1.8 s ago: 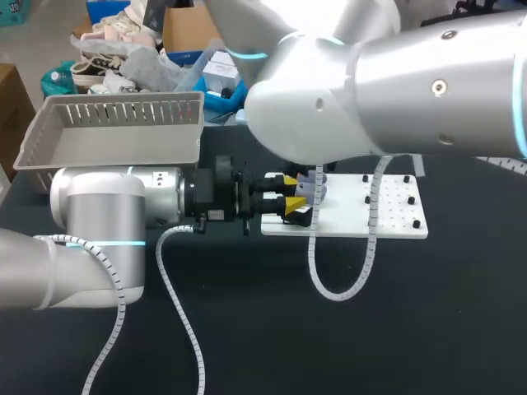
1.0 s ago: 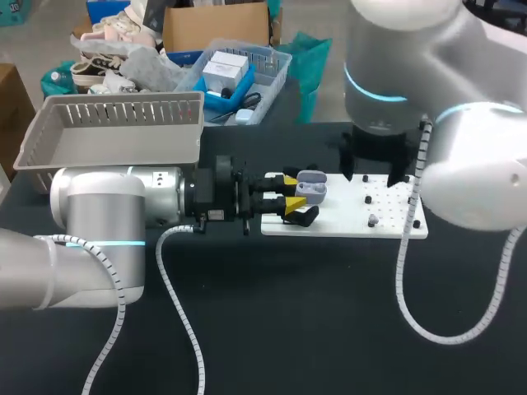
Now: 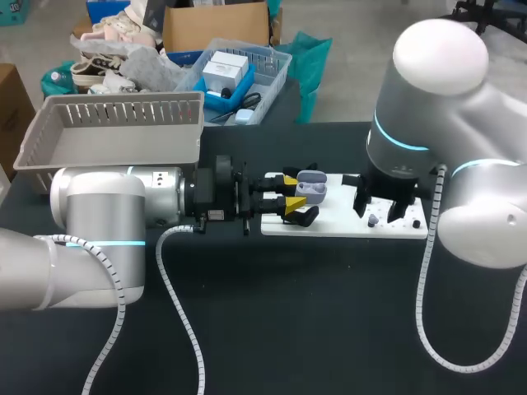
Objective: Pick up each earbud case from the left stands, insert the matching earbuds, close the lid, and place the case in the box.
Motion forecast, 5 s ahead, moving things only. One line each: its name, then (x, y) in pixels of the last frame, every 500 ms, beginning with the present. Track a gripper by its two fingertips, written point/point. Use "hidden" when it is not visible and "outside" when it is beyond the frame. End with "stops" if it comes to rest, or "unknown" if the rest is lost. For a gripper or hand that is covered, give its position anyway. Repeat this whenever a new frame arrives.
lavender earbud: (373, 219) (373, 219) (373, 219) (373, 219) (373, 219) (373, 219) (377, 207) (380, 188) (366, 156) (335, 160) (328, 166)
robot's right gripper: (365, 214)/(389, 218) (365, 219)/(386, 223) (366, 221)/(383, 224) (367, 221)/(382, 225) (368, 221)/(381, 224) (371, 221)/(379, 222) (375, 210)/(383, 212) (378, 192)/(386, 193) (364, 159)/(373, 159) (331, 159)/(339, 158) (319, 168)/(326, 166)

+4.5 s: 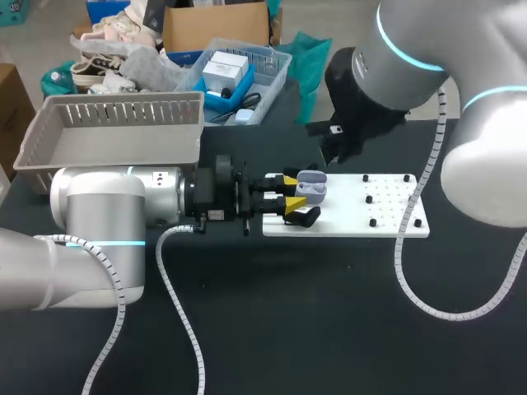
lavender earbud: (335, 160) (328, 166) (322, 172) (321, 175) (321, 175) (318, 175) (314, 175) (311, 177) (309, 181) (309, 183) (309, 186)
robot's right gripper: (331, 159)/(339, 158) (319, 168)/(326, 166) (319, 172)/(325, 170) (320, 172)/(327, 170) (320, 174)/(326, 172) (315, 170)/(320, 168) (311, 172)/(316, 170) (308, 175)/(313, 172) (305, 180)/(311, 177) (305, 181)/(310, 178) (305, 184)/(311, 181)

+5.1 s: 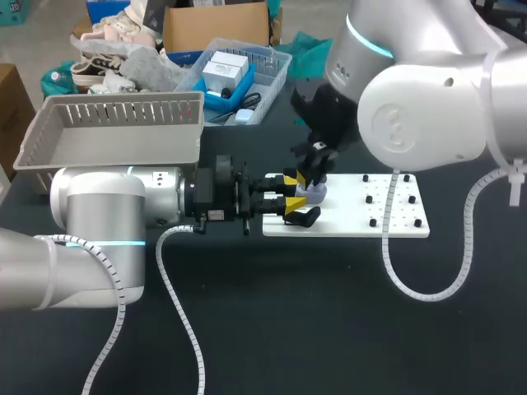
robot's right gripper: (306, 184)/(311, 182) (305, 187)/(311, 185) (297, 190)/(312, 183) (295, 183)/(314, 175) (297, 176)/(343, 167) (312, 163)/(360, 166) (317, 163)/(365, 168) (315, 171)/(362, 175) (317, 176)/(365, 180) (321, 172)/(369, 177) (323, 170)/(371, 175)

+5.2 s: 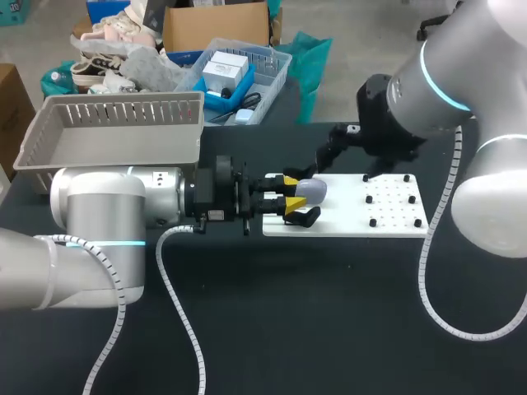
lavender earbud case: (311, 191) (309, 190) (293, 181) (253, 167) (202, 152) (160, 143) (152, 140) (147, 138) hidden hidden hidden
robot's left gripper: (304, 188)/(305, 200) (304, 188)/(305, 200) (290, 180)/(291, 191) (251, 161)/(253, 172) (195, 146)/(199, 156) (148, 144)/(154, 153) (131, 135)/(138, 142) (137, 140)/(146, 147) (140, 111)/(165, 138) (178, 111)/(198, 145) (201, 131)/(217, 165)

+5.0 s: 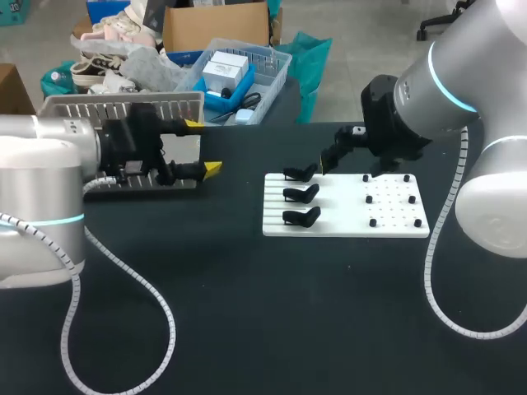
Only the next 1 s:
robot's left gripper: (201, 131)/(217, 165) (220, 146)/(234, 178) (231, 152)/(241, 186)

